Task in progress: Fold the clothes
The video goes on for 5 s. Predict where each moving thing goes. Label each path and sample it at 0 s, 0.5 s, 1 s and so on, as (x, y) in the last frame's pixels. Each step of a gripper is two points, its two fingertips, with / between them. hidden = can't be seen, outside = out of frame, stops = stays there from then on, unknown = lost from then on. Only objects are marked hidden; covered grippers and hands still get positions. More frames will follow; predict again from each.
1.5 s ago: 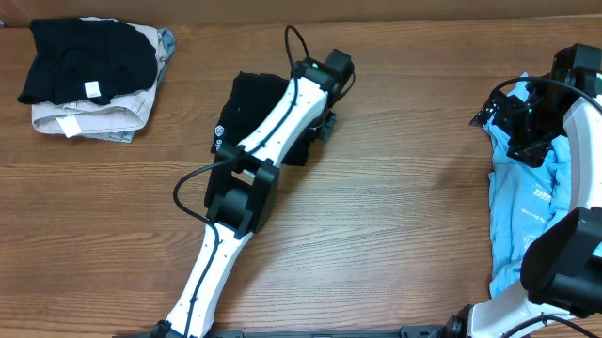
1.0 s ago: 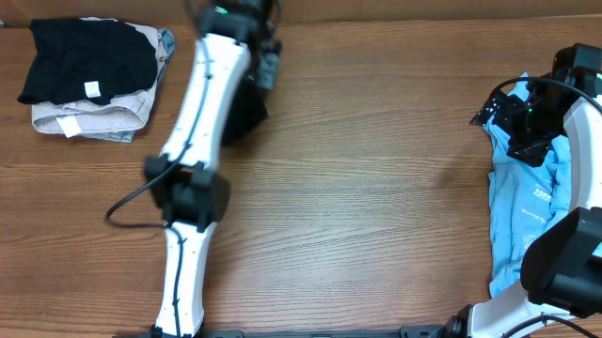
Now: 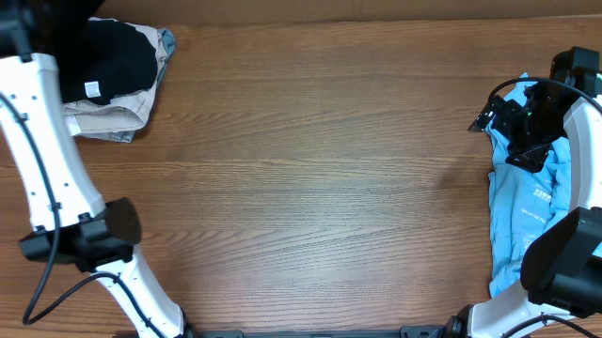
folded black garment with white logo: (52, 28) (40, 32) (28, 36) (16, 36) (15, 36) (17, 37) (42, 44) (79, 54) (82, 54) stops
robot's left gripper: outside outside outside outside outside outside (34, 13)/(35, 12) (92, 29)/(120, 16) (85, 35)/(130, 17) (12, 10)/outside (74, 63)/(113, 44)

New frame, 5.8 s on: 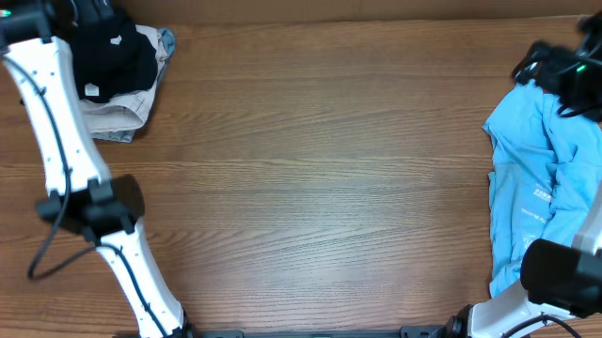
robot's right gripper: (517, 71)/(567, 96) (566, 39)/outside (587, 79)/outside (571, 64)/outside (493, 98)/(559, 98) (428, 177)/(479, 167) (435, 186)/(489, 172) (446, 194)/(505, 177) (425, 190)/(475, 178) (416, 196)/(463, 188) (417, 196)/(463, 188)

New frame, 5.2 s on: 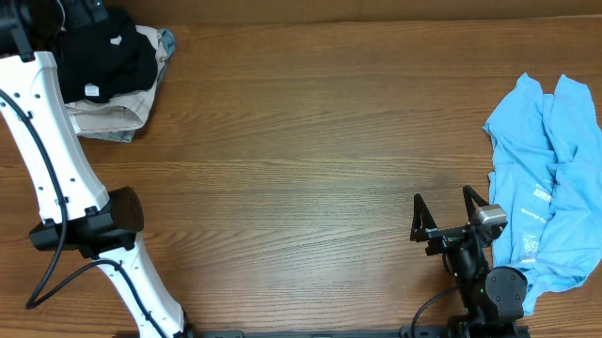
robot's left gripper: (37, 25)/(93, 2) (37, 25)/(93, 2) (78, 63)/(134, 45) (100, 155)/(165, 143) (105, 189)/(164, 174) (120, 189)/(173, 180) (138, 199)/(186, 190) (146, 205)/(192, 196) stops

